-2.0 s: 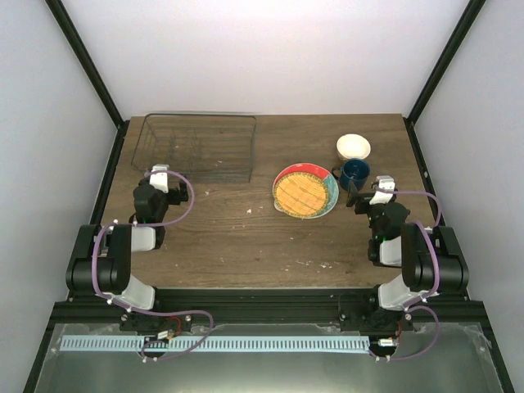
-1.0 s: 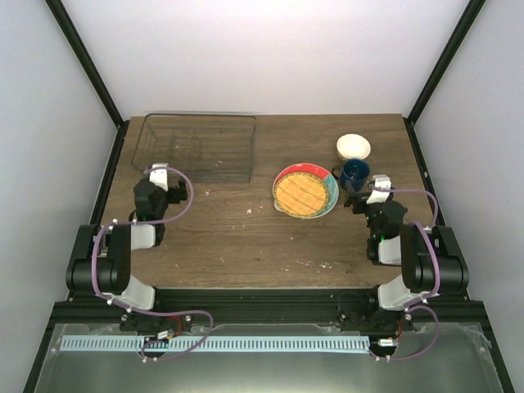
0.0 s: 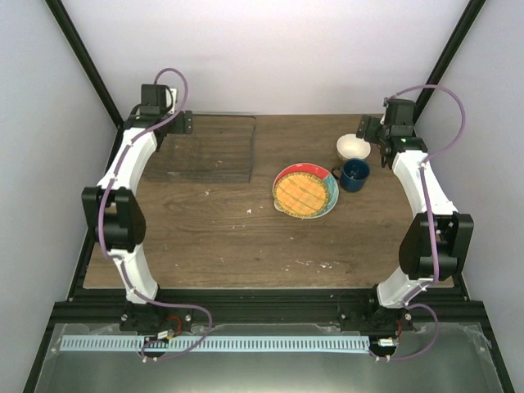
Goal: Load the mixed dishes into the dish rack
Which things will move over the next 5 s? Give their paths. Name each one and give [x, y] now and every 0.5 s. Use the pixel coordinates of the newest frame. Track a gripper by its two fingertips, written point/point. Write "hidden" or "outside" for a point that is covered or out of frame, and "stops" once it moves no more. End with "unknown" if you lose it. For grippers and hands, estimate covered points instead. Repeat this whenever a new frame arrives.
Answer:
wire dish rack: [196, 151] [196, 151] [196, 151] [197, 151] [202, 163] [205, 177] [211, 194] [213, 200] [212, 206] stops
robot's left gripper: [160, 118]/[189, 120] [165, 144]/[192, 143] [166, 155]/[192, 154] [168, 171]/[193, 170] [174, 186]/[200, 186] [175, 205]/[203, 204] [182, 225]/[211, 224] [184, 234]/[213, 235] [179, 239]/[209, 241] [175, 224]/[206, 227] [168, 146]/[200, 144]
robot's right gripper: [364, 123]/[394, 130] [362, 142]/[392, 150] [362, 142]/[392, 149] [361, 139]/[391, 147] [358, 131]/[387, 138] [357, 122]/[386, 127] [354, 123]/[383, 128] [354, 124]/[383, 129] [354, 124]/[383, 129] [351, 126]/[379, 132] [351, 131]/[380, 136]

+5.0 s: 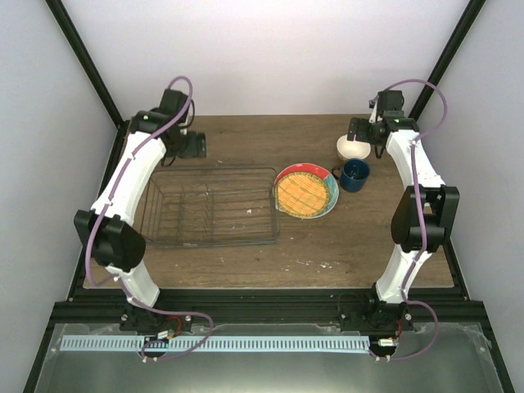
cream bowl: [353, 148] [353, 148] [353, 148] [352, 146] [339, 140] [276, 131] [274, 134] [269, 139] [265, 141] [262, 141] [260, 149]
robot's left gripper: [168, 153]/[201, 151] [174, 124]/[204, 121] [179, 124]/[209, 123] [184, 131]/[213, 131] [204, 128]/[231, 128] [226, 133]/[252, 134] [232, 143]/[257, 143] [238, 145]/[262, 145] [242, 146]/[258, 146] [249, 145]/[255, 145] [248, 148]/[251, 148]
robot's right gripper: [350, 131]/[379, 136] [358, 138]/[385, 143] [367, 150]/[383, 154] [362, 153]/[367, 155] [359, 131]/[361, 131] [289, 124]/[291, 124] [293, 126]/[295, 125] [281, 134]/[283, 133] [278, 138]/[280, 137] [275, 137]/[277, 137] [267, 138]/[278, 135]

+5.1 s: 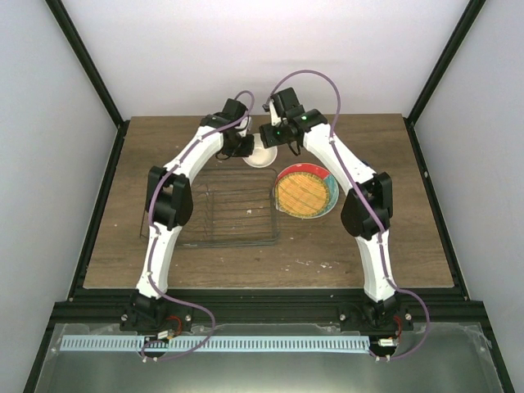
cream bowl: [260, 151] [251, 141] [253, 125] [257, 129] [260, 130] [261, 130] [261, 130] [262, 134] [261, 159] [252, 190] [245, 192]
robot's left gripper: [246, 152]/[249, 152] [238, 144]/[240, 143] [248, 126]/[250, 126] [253, 131]/[255, 130] [258, 132]/[260, 132] [258, 133]/[260, 132] [255, 140]/[264, 138] [212, 130]/[232, 125] [192, 129]/[217, 125] [189, 138]/[214, 134] [188, 139]/[214, 135]
robot's right gripper: [262, 138]/[279, 133] [276, 119]/[304, 115] [278, 120]/[292, 124] [273, 126]/[282, 131] [262, 133]/[270, 137] [263, 133]/[269, 136] [264, 134]/[271, 138] [267, 133]/[280, 133] [245, 168]/[261, 157] [250, 199]/[263, 181] [256, 199]/[268, 182]

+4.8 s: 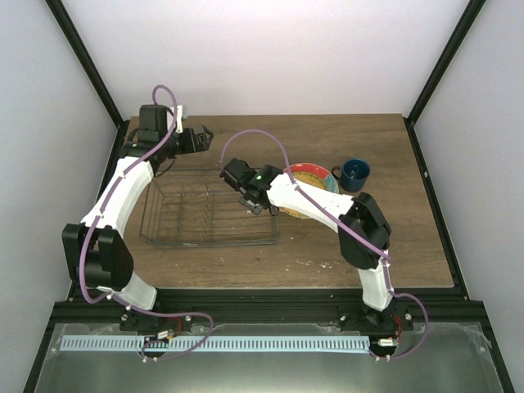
cream bowl: [249, 195] [242, 190] hidden hidden [241, 210] stops
dark blue mug: [353, 175] [353, 175] [353, 175] [353, 175] [353, 175] [353, 175] [353, 175] [353, 175] [353, 175] [350, 170] [337, 143]
robot's left gripper: [188, 139]/[214, 135] [188, 139]/[214, 135] [189, 139]/[214, 136] [188, 142]/[214, 139] [189, 149]/[215, 146] [212, 135]/[237, 135] [239, 135]/[262, 137] [238, 136]/[262, 139] [239, 137]/[263, 140] [239, 138]/[262, 140] [246, 128]/[266, 124]
robot's right gripper: [255, 200]/[268, 182] [256, 199]/[267, 182] [249, 205]/[263, 180] [242, 222]/[254, 195] [238, 229]/[253, 202] [269, 151]/[298, 141] [333, 152]/[356, 156] [358, 155]/[375, 159] [356, 170]/[372, 174] [363, 175]/[365, 176] [359, 152]/[361, 153]

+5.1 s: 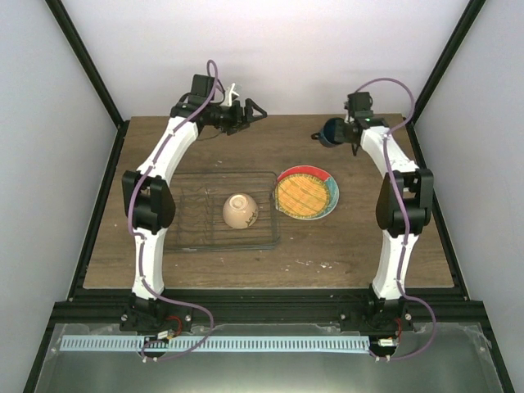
dark blue mug: [332, 133] [294, 121] [280, 125] [273, 126] [272, 126] [271, 122] [271, 119] [270, 118] [263, 114] [249, 114] [242, 133]
robot's left gripper: [249, 125]/[266, 115] [252, 140]/[262, 122] [252, 138]/[254, 117] [255, 136]/[255, 118] [259, 135]/[258, 121] [259, 131]/[258, 124] [258, 129]/[258, 126] [257, 127]/[256, 124] [249, 124]/[249, 121] [238, 121]/[238, 119] [224, 141]/[226, 141]
robot's right gripper: [344, 132]/[345, 133] [306, 115]/[307, 115] [291, 119]/[293, 119] [285, 117]/[287, 116] [282, 118]/[284, 117] [283, 114]/[285, 114] [282, 113]/[284, 112] [277, 115]/[284, 113] [271, 125]/[290, 118] [294, 126]/[317, 121] [317, 127]/[340, 128]

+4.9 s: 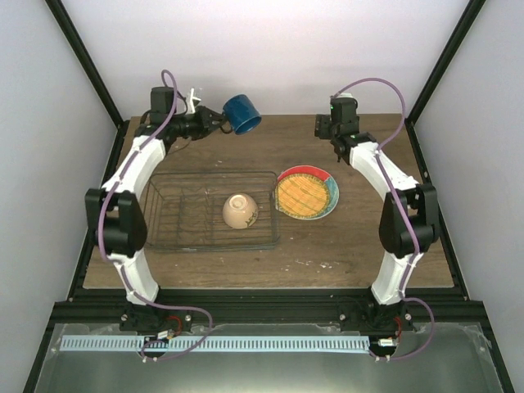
cream bowl: [241, 210] [241, 210] [239, 206] [238, 203] [237, 202] [234, 202] [233, 202] [232, 202] [232, 202] hidden hidden
dark blue mug: [241, 115] [246, 176] [246, 199] [250, 217] [256, 217] [254, 218] [252, 219] [252, 220] stops
robot's left gripper: [226, 121]/[228, 119] [229, 179]/[231, 180] [227, 205]/[230, 207] [237, 215]/[239, 216] [244, 214]/[246, 216] [240, 216]/[244, 218] [233, 221]/[242, 228] [234, 223]/[243, 232] [232, 222]/[243, 232] [234, 218]/[245, 229] [233, 192]/[257, 213]
robot's right gripper: [320, 120]/[344, 121] [314, 130]/[337, 130] [315, 136]/[338, 136] [316, 139]/[339, 139] [315, 138]/[339, 136] [315, 140]/[338, 137] [315, 144]/[338, 141] [314, 143]/[338, 140] [314, 144]/[337, 141] stops

